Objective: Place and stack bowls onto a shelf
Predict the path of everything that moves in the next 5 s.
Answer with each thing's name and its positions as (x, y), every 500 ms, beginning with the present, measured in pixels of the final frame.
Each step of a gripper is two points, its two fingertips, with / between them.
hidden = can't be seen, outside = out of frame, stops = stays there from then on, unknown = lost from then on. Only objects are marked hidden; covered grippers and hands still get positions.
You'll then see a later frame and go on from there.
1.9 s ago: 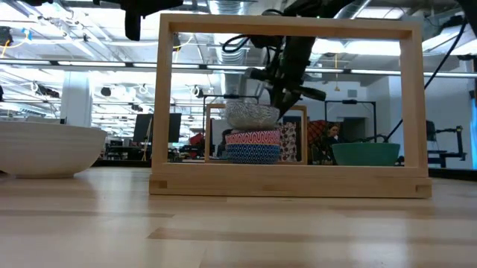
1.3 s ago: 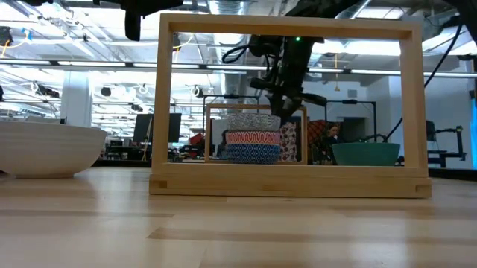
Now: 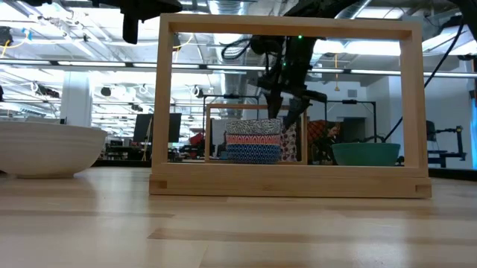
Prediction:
large white bowl: (48, 149) (48, 149) (48, 149) (48, 149) (48, 149) (48, 149) (48, 149) (48, 149) (48, 149) (51, 148) (61, 146)
robot's left gripper: (183, 6)/(183, 6) (182, 11)/(182, 11) (181, 14)/(181, 14) (181, 15)/(181, 15) (181, 18)/(181, 18) (180, 19)/(180, 19) (179, 25)/(179, 25) (159, 48)/(163, 43) (84, 109)/(90, 106) (79, 134)/(79, 135) (72, 147)/(71, 147)
robot's right gripper: (270, 127)/(285, 130) (285, 95)/(297, 99) (276, 100)/(277, 101) (270, 114)/(271, 115) (275, 120)/(275, 120) (289, 70)/(290, 70) (297, 33)/(298, 34) (297, 30)/(297, 31) (295, 35)/(295, 36) (293, 45)/(293, 46) (293, 45)/(293, 47)

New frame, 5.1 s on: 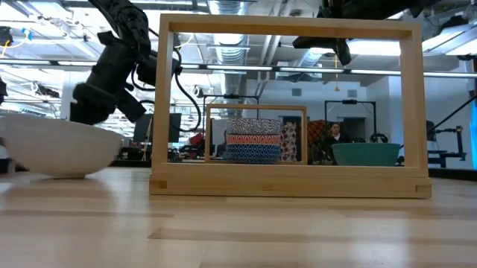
large white bowl: (63, 146) (143, 85) (209, 100) (273, 135) (277, 144) (281, 147) (280, 147) stops
robot's left gripper: (70, 145)/(70, 145) (138, 87)/(138, 87) (216, 82)/(216, 82) (234, 127)/(234, 127) (237, 137)/(237, 137) (234, 137)/(240, 137) (224, 124)/(235, 124) (206, 64)/(214, 66) (196, 12)/outside (175, 15)/outside (175, 15)/outside
robot's right gripper: (293, 45)/(293, 47) (295, 35)/(295, 37) (310, 19)/(311, 20) (312, 28)/(312, 29) (313, 27)/(313, 28) (314, 28)/(314, 29) (313, 27)/(314, 29) (313, 28)/(314, 29) (313, 25)/(313, 26) (310, 16)/(310, 17) (309, 9)/(309, 11)

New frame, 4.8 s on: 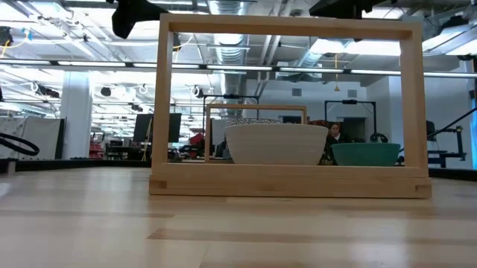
large white bowl: (277, 148) (277, 148) (277, 148) (277, 148) (277, 148) (277, 148) (277, 148) (277, 148) (276, 147) (268, 147) (266, 148)
green bowl: (366, 158) (366, 158) (366, 158) (375, 157) (384, 156) (341, 95) (284, 19) (275, 78) (271, 124) (268, 127) (266, 130)
robot's left gripper: (176, 15)/outside (175, 17)/(178, 0) (173, 22)/(176, 6) stops
robot's right gripper: (309, 13)/(310, 14) (322, 38)/(327, 46) (361, 131)/(370, 132) (366, 154)/(374, 153) (377, 157)/(377, 157) (352, 80)/(352, 80) outside (320, 78)/(319, 78) (321, 113)/(320, 113) (320, 116)/(311, 116) (324, 109)/(309, 108)

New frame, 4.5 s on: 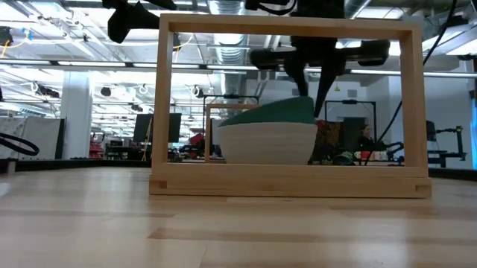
robot's left gripper: (172, 24)/(176, 8) (172, 24)/(176, 8) (171, 25)/(174, 8) (176, 4)/outside (179, 4)/outside (181, 4)/outside (180, 6)/outside (159, 16)/outside (9, 54)/outside outside outside
robot's right gripper: (320, 116)/(311, 116) (324, 109)/(309, 108) (332, 75)/(332, 75) (317, 51)/(316, 51) outside outside (285, 3)/(286, 13) (288, 10)/(290, 25) (296, 28)/(297, 41) stops

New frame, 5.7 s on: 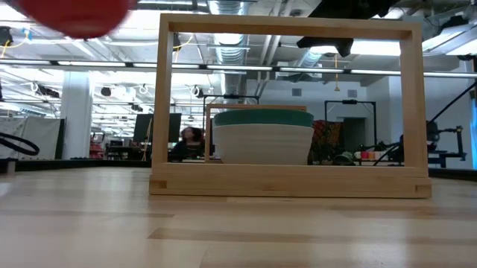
plain red bowl: (75, 6) (217, 31) (249, 77) (259, 98) (263, 111) (265, 124) stops
robot's left gripper: (99, 16)/(99, 16) (204, 48)/(204, 48) (236, 91)/(236, 91) (238, 100)/(238, 100) (241, 115)/(241, 115) (242, 115)/(245, 114) (246, 93)/(252, 87) (244, 59)/(246, 57) (234, 52)/(234, 52) outside outside
robot's right gripper: (296, 33)/(298, 45) outside outside/(316, 2) outside/(310, 12) outside/(310, 13) (311, 0)/(310, 13) outside/(310, 12) outside/(310, 12) outside/(304, 10) outside/(301, 5) outside

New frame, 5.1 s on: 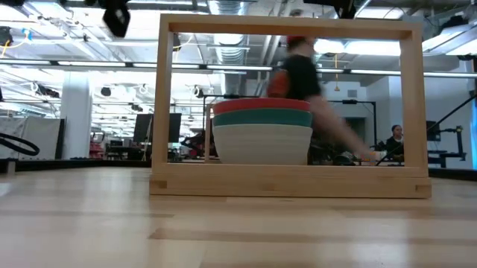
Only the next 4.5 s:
robot's left gripper: outside outside (107, 15)/(107, 15) (116, 40)/(116, 40) (110, 63)/(110, 63) stops
robot's right gripper: outside (306, 4)/(306, 4) (306, 3)/(306, 4) (306, 3)/(306, 4) (310, 1)/(310, 1) (379, 1)/(379, 1) (374, 35)/(374, 35) (391, 50)/(391, 51) (385, 60)/(385, 60) (386, 62)/(384, 63)

